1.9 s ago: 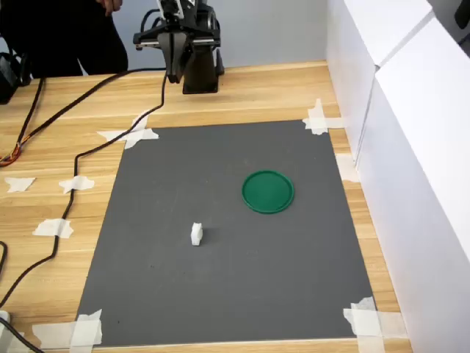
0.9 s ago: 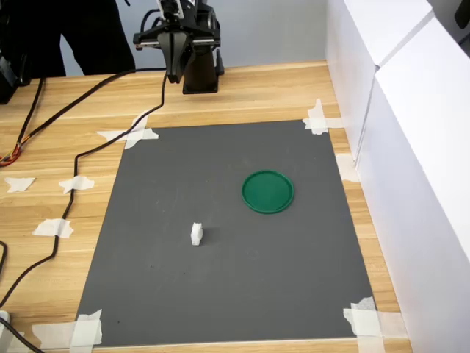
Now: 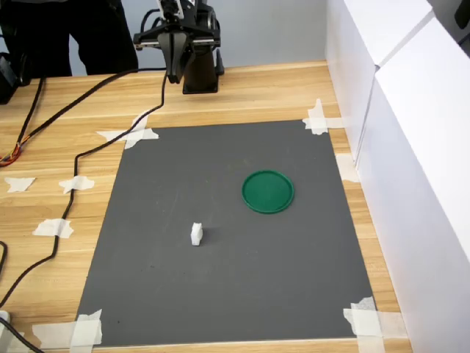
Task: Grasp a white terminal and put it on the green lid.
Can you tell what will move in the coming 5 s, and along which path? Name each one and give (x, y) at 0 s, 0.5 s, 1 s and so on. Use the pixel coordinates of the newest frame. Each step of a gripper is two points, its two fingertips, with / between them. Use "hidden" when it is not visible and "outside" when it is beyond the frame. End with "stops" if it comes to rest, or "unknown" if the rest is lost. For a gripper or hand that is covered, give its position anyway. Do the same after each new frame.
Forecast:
gripper: (176, 80)/(176, 80) (177, 82)/(177, 82) (178, 103)/(178, 103) (174, 122)/(174, 122) (172, 150)/(170, 150) (204, 158)/(167, 170) (212, 179)/(172, 194) (213, 201)/(174, 217) (238, 197)/(202, 216) (242, 206)/(207, 224) (238, 203)/(201, 220)

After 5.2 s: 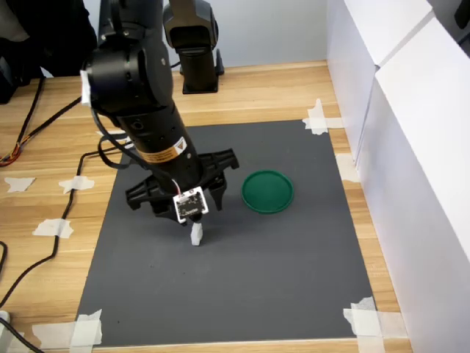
white terminal: (197, 234) (197, 234) (197, 234) (197, 234) (197, 234) (195, 235) (225, 208) (255, 181) (266, 176) (260, 182) (257, 182)
gripper: (223, 204)/(186, 220) (208, 205)/(170, 220) (210, 212)/(173, 225) (216, 221)/(180, 234) (215, 226)/(181, 238) (203, 231)/(194, 234) (221, 209)/(214, 212) (273, 165)/(267, 169) (267, 173)/(261, 177) (270, 175)/(255, 185) (254, 165)/(232, 175)

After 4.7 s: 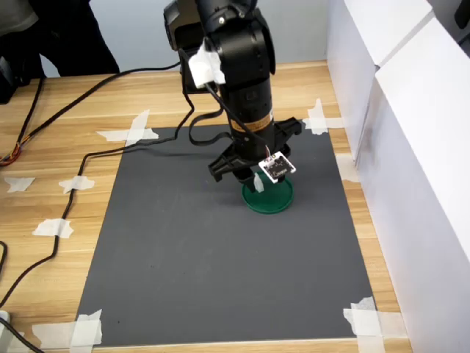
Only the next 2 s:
gripper: (274, 173)/(249, 188) (211, 152)/(208, 153) (103, 64)/(103, 64) (149, 68)/(149, 68) (161, 84)/(161, 84)

